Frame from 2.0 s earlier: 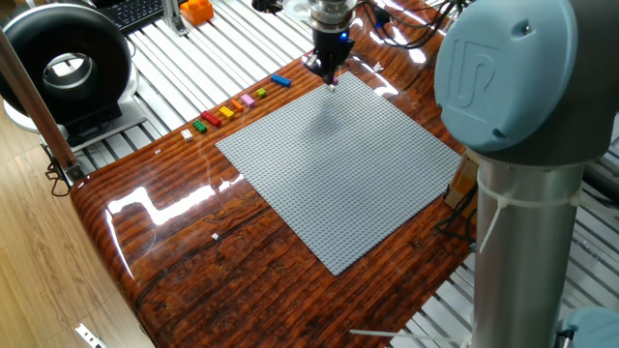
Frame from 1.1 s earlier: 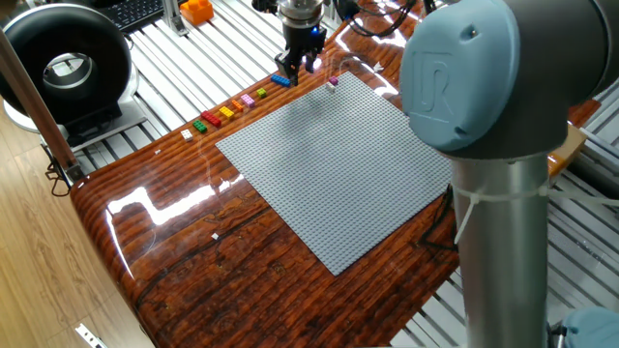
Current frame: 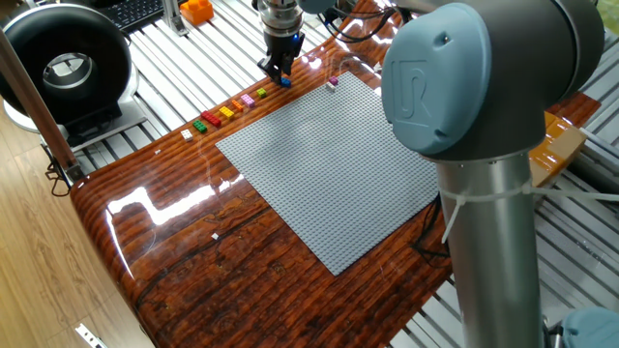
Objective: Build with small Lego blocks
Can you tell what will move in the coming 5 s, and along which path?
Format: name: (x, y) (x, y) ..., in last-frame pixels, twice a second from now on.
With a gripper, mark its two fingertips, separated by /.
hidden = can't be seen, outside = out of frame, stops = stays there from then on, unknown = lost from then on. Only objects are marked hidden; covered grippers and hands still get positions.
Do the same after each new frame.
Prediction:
blue Lego brick: (280, 80) (281, 80) (281, 80) (281, 80) (283, 80) (287, 80) (299, 81) (316, 83) (330, 84) (330, 84) (328, 91)
gripper: (277, 83)/(286, 74) (277, 84)/(285, 76) (277, 86)/(285, 78) (278, 86)/(285, 78) (280, 85)/(285, 80) (284, 82)/(284, 82) (293, 80)/(293, 80) (309, 78)/(310, 78) (328, 86)/(329, 86) (329, 90)/(329, 90) (326, 92)/(327, 91)

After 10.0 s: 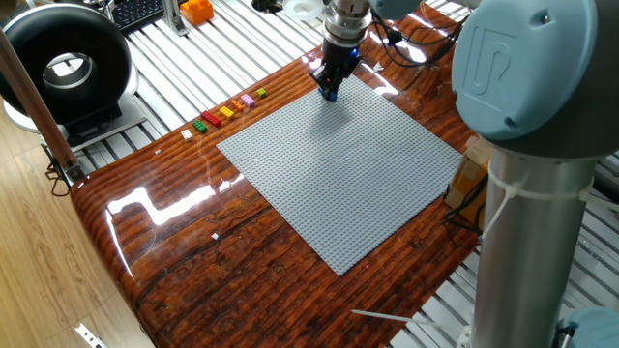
gripper: (326, 99)/(336, 93) (326, 100)/(337, 92) (326, 100)/(337, 92) (327, 99)/(338, 91) (323, 101)/(335, 95) (320, 105)/(333, 100) (316, 108)/(329, 104) (322, 106)/(333, 102) (329, 102)/(339, 98) (334, 98)/(342, 93) (335, 97)/(344, 91)

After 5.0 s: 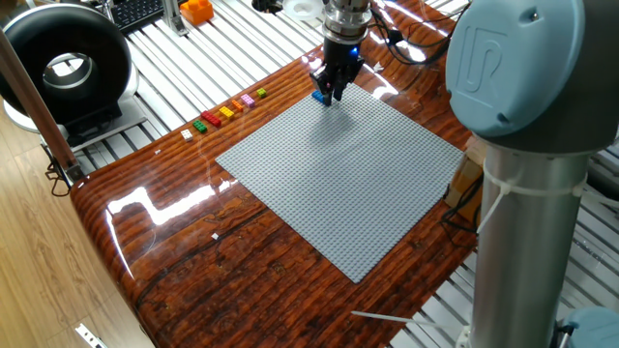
blue Lego brick: (321, 99) (333, 90) stops
gray Lego baseplate: (346, 173) (348, 160) stops
gripper: (334, 98)/(342, 93) (335, 97)/(344, 91) (337, 95)/(341, 93) (336, 93)/(337, 93) (332, 91)/(333, 90) (336, 92)/(343, 89) (336, 91)/(344, 86) (330, 85)/(338, 79) (309, 80)/(318, 75) (280, 81)/(290, 76) (263, 83)/(273, 78)

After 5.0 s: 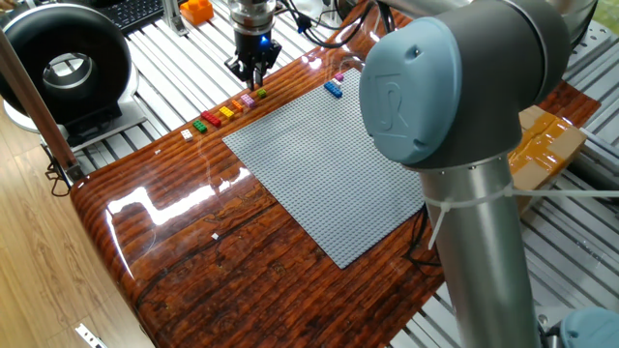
gripper: (250, 89)/(259, 84) (249, 90)/(258, 86) (250, 91)/(259, 87) (251, 91)/(261, 87) (253, 93)/(263, 88) (255, 93)/(266, 88) (256, 93)/(266, 88) (255, 94)/(266, 89) (257, 95)/(265, 92) (261, 94)/(262, 94) (266, 90)/(266, 89)

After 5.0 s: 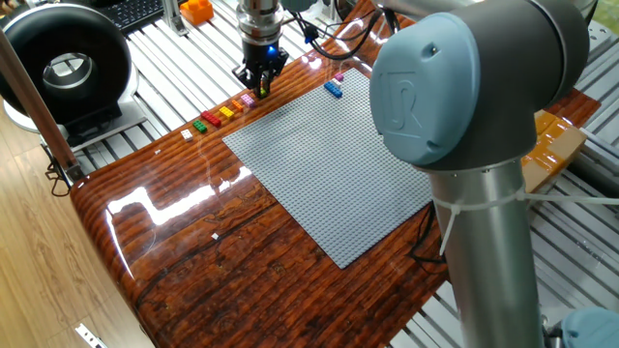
lime green Lego brick: (262, 93) (262, 93) (300, 84) (323, 79) (323, 79) (323, 79) (323, 79) (323, 79) (323, 79) (323, 92) (323, 92)
gripper: (261, 94)/(262, 94) (265, 90)/(266, 90) (285, 80)/(285, 80) (311, 77)/(312, 77) (324, 86)/(324, 85) (325, 89)/(325, 89) stops

